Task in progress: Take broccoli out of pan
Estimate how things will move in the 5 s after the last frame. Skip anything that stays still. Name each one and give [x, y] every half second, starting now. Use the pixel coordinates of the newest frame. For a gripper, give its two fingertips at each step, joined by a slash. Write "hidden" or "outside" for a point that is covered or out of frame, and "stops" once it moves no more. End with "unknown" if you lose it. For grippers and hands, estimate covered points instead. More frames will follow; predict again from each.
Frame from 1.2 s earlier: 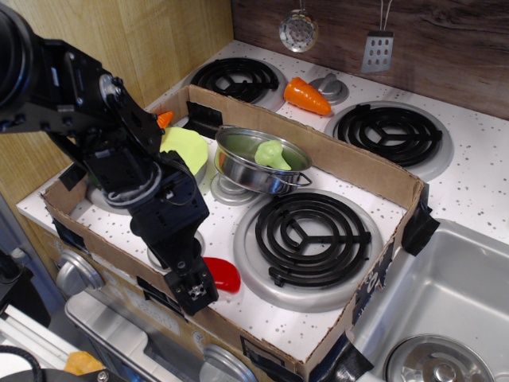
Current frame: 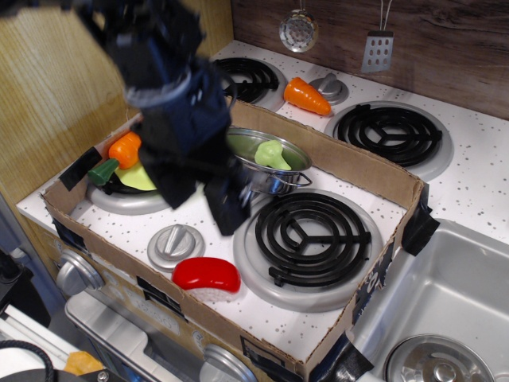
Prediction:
green toy broccoli: [272, 157] [272, 157] [272, 157] [272, 157] [272, 157] [272, 157] [271, 157] [270, 157] [270, 158] [264, 142] [256, 164]
black robot gripper: [176, 207]/[227, 235] [197, 161]/[261, 176] [225, 141]/[291, 154] [248, 132]/[307, 151] [244, 139]/[296, 156] [238, 148]/[288, 164] [239, 155]/[287, 170] [244, 163]/[285, 174] [249, 164]/[278, 172] [241, 147]/[270, 159] [229, 173]/[268, 189]

